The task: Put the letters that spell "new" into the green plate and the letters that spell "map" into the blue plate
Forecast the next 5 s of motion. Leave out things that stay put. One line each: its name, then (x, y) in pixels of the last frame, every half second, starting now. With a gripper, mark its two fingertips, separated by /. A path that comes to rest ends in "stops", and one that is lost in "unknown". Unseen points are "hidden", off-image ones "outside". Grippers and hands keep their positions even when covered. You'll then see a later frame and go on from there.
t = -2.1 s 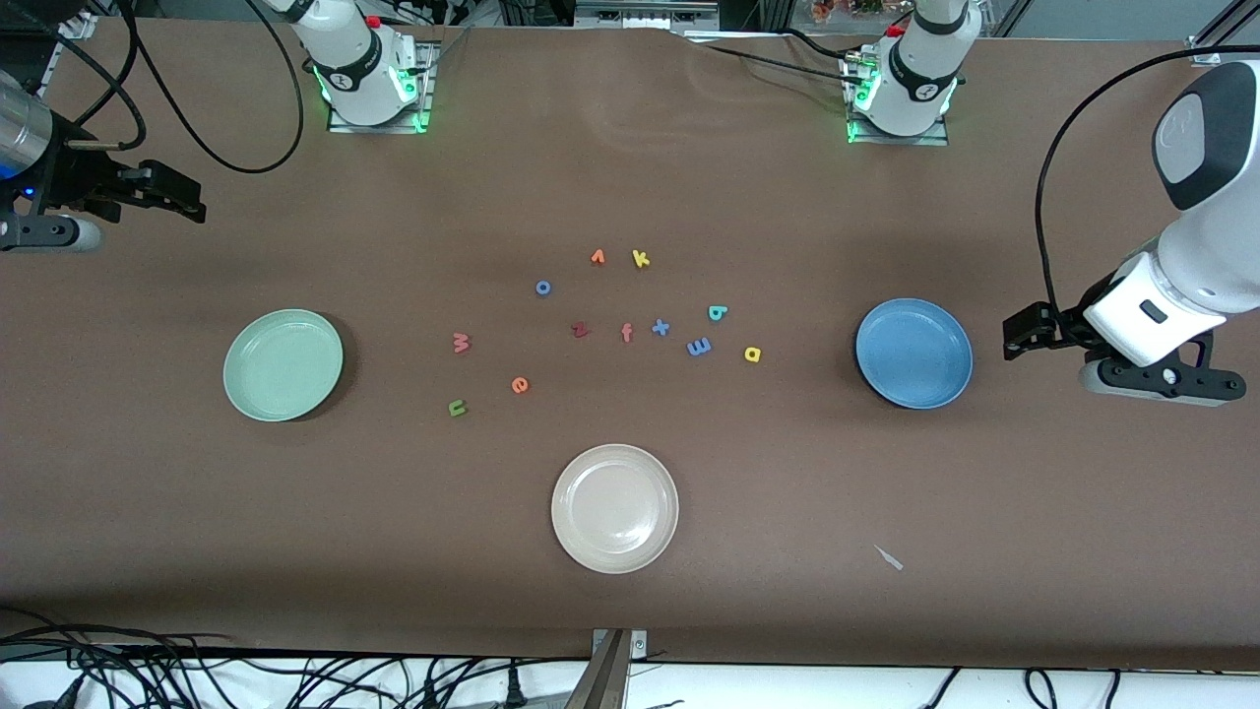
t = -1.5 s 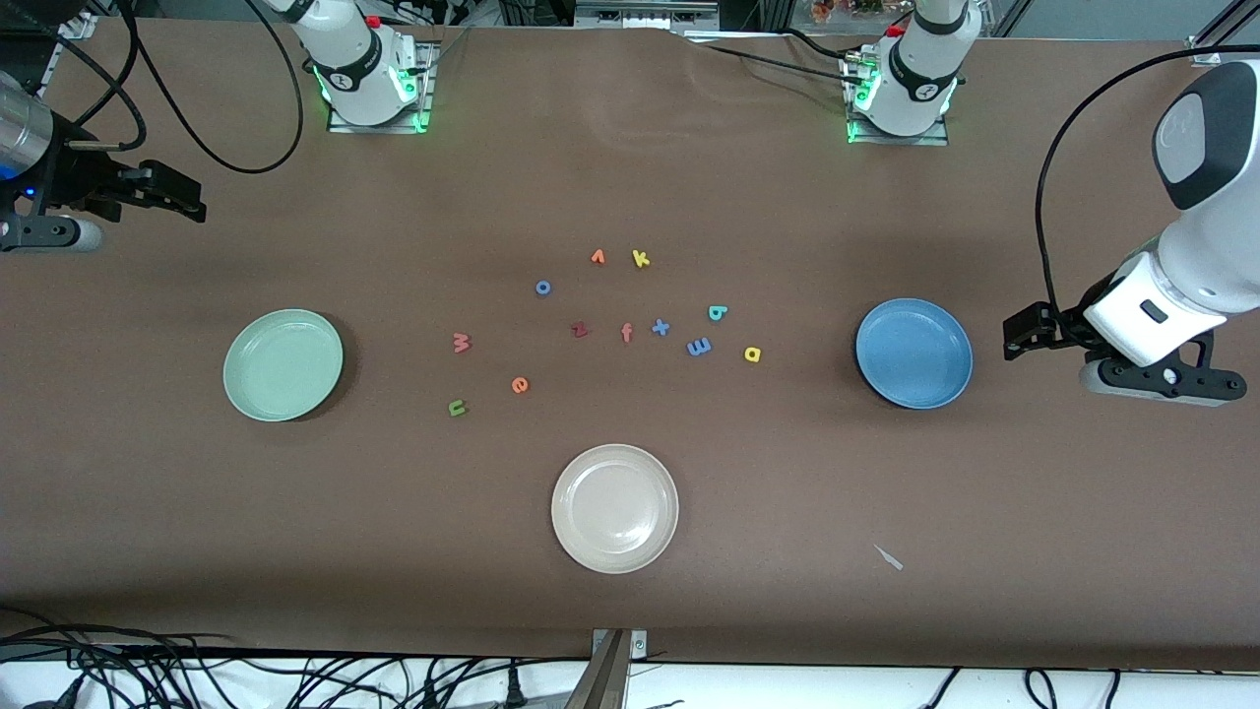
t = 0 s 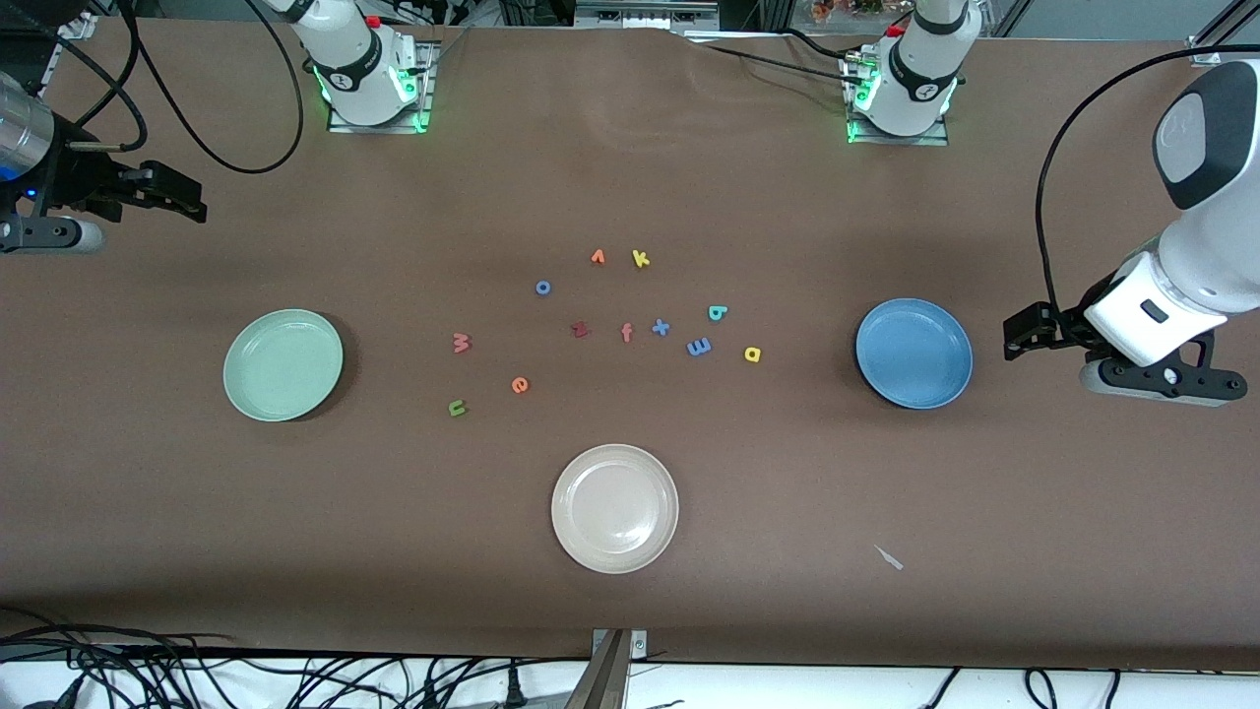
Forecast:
robot's left gripper: (1009, 352)/(1084, 361) (1011, 352)/(1086, 361) (1010, 352)/(1085, 361) (1012, 353)/(1087, 361) (1012, 353)/(1088, 361) (1012, 353)/(1088, 361) (1012, 353)/(1088, 361) (1012, 353)/(1087, 361) (1011, 353)/(1087, 361) (972, 353)/(1045, 363) (864, 334)/(930, 339)
robot's right gripper: (124, 215)/(201, 216) (124, 215)/(201, 216) (125, 212)/(202, 212) (125, 212)/(202, 212) (125, 212)/(202, 212) (125, 212)/(202, 212) (125, 212)/(202, 212) (125, 212)/(202, 212) (125, 212)/(202, 212) (133, 218)/(208, 218) (188, 248)/(261, 243)

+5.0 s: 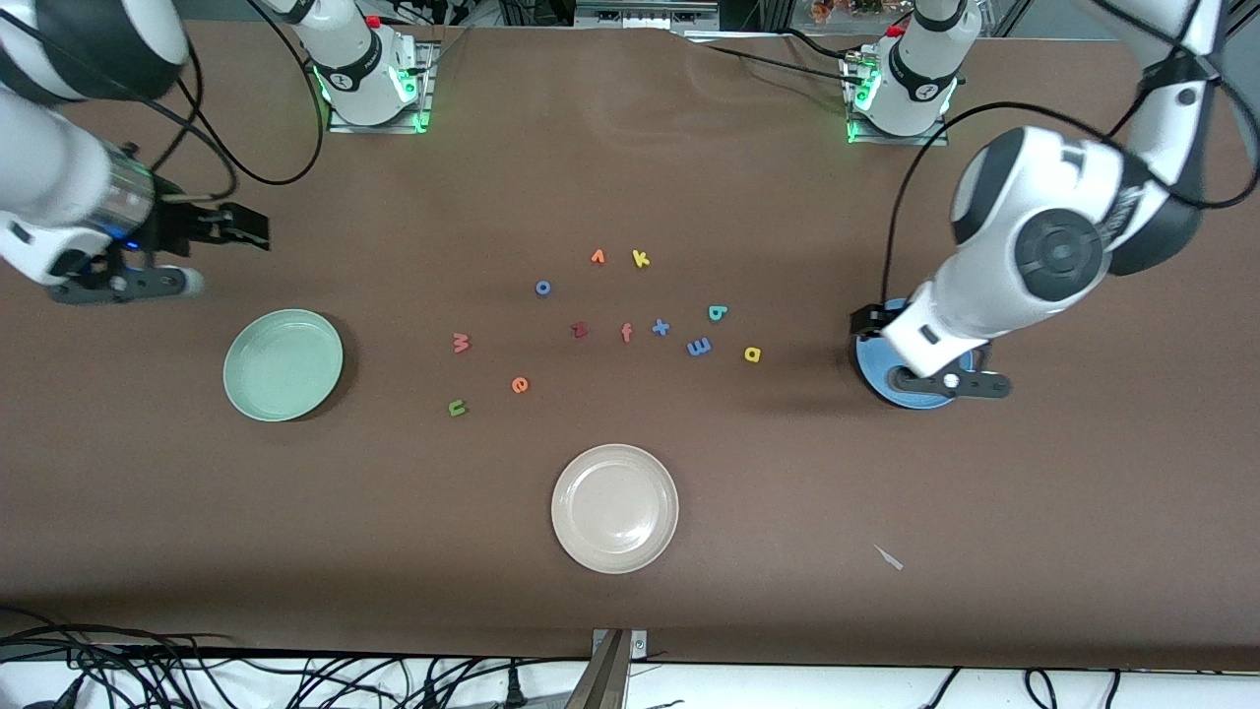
robot's left gripper: (857, 333)/(922, 337) (785, 331)/(843, 330) (750, 338)/(803, 336) (731, 347)/(779, 345) (724, 350)/(770, 348) (727, 349)/(767, 347) (735, 351)/(772, 351) (739, 352)/(767, 351) (746, 353)/(761, 352) (765, 341)/(782, 341) (876, 331)/(893, 333)
robot's right gripper: (196, 252)/(268, 246) (279, 293)/(347, 289) (360, 315)/(419, 315) (406, 322)/(459, 322) (424, 335)/(474, 334) (431, 345)/(477, 340) (441, 348)/(475, 345) (452, 349)/(468, 347) (451, 348)/(465, 347) (377, 356)/(393, 355) (311, 357)/(327, 357)

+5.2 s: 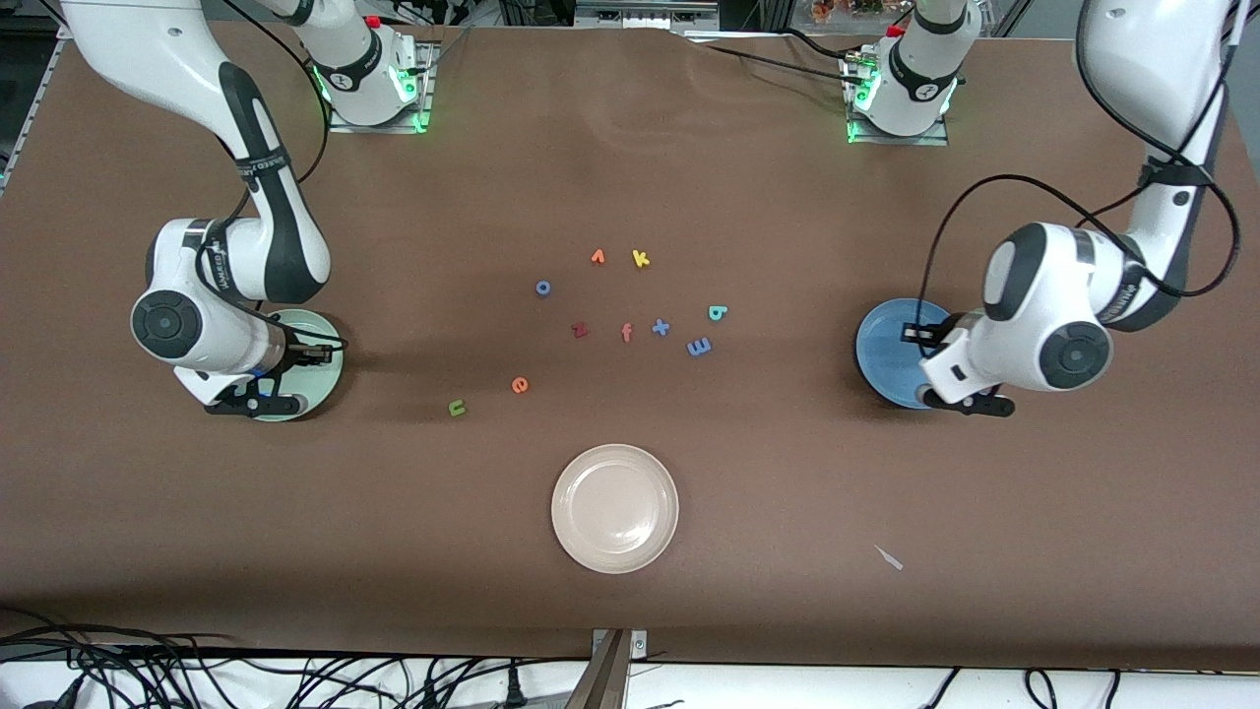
robot's left gripper: (913, 333)/(930, 335) (928, 338)/(945, 340) (890, 342)/(932, 348) (775, 318)/(825, 318) (706, 311)/(751, 300) (698, 316)/(741, 303) (698, 313)/(730, 303) (699, 312)/(725, 304) (701, 313)/(724, 305) (703, 312)/(722, 307) (711, 325)/(729, 319)
robot's right gripper: (301, 360)/(317, 361) (287, 372)/(326, 373) (334, 376)/(386, 382) (385, 385)/(436, 391) (409, 399)/(459, 404) (429, 404)/(474, 406) (443, 406)/(478, 407) (442, 407)/(473, 408) (448, 409)/(464, 409) (439, 408)/(454, 408) (370, 387)/(386, 386)

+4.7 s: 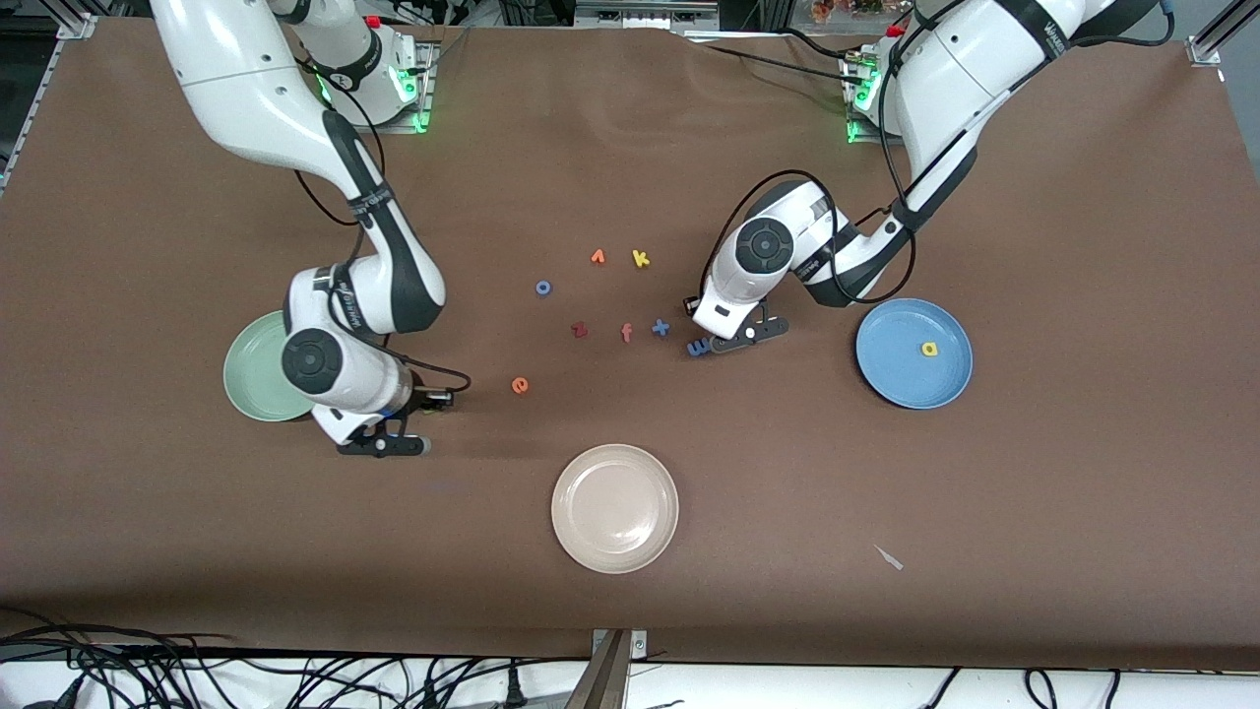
robot's left gripper: (703, 312)/(722, 307) (722, 328)/(741, 322) (855, 326)/(877, 324) (904, 338)/(924, 337) (867, 342)/(913, 341) (742, 327)/(791, 318) (695, 351)/(736, 330) (682, 357)/(722, 336) (680, 355)/(717, 338) (683, 354)/(715, 340) (688, 353)/(708, 344)
robot's right gripper: (423, 405)/(439, 406) (350, 373)/(367, 371) (288, 354)/(304, 351) (284, 362)/(334, 358) (374, 364)/(425, 371) (448, 379)/(496, 393) (485, 384)/(532, 399) (495, 383)/(536, 396) (504, 385)/(531, 394) (512, 387)/(526, 392) (503, 383)/(518, 388)

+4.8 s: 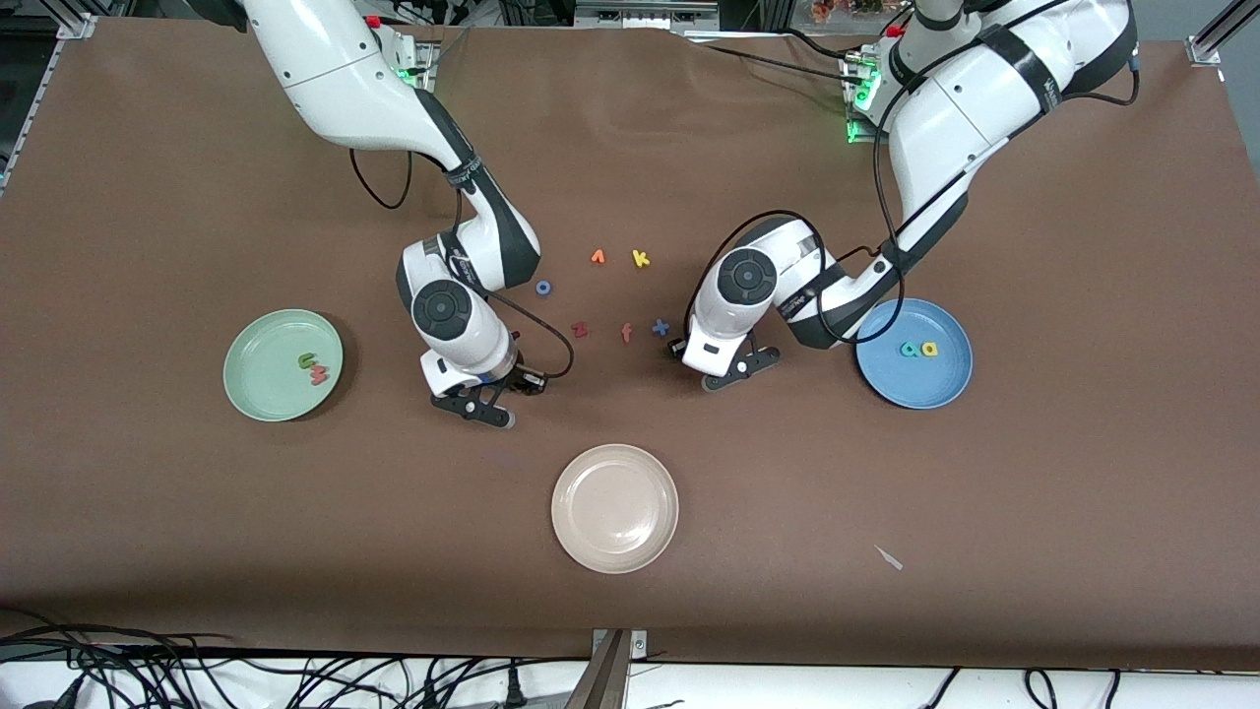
robot's left gripper: (686, 354)/(710, 343) (688, 354)/(707, 345) (744, 345)/(766, 338) (885, 345)/(908, 342) (880, 357)/(904, 354) (894, 390)/(949, 384) (926, 407)/(990, 404) (973, 383)/(1044, 392) (982, 358)/(1051, 367) (1008, 357)/(1079, 365) (999, 366)/(1072, 373)
robot's right gripper: (512, 386)/(526, 391) (455, 381)/(471, 384) (360, 358)/(376, 358) (294, 352)/(311, 352) (279, 359)/(322, 358) (279, 348)/(335, 347) (267, 319)/(327, 316) (221, 278)/(291, 268) (133, 217)/(213, 211) (137, 228)/(216, 222) (142, 231)/(221, 225)

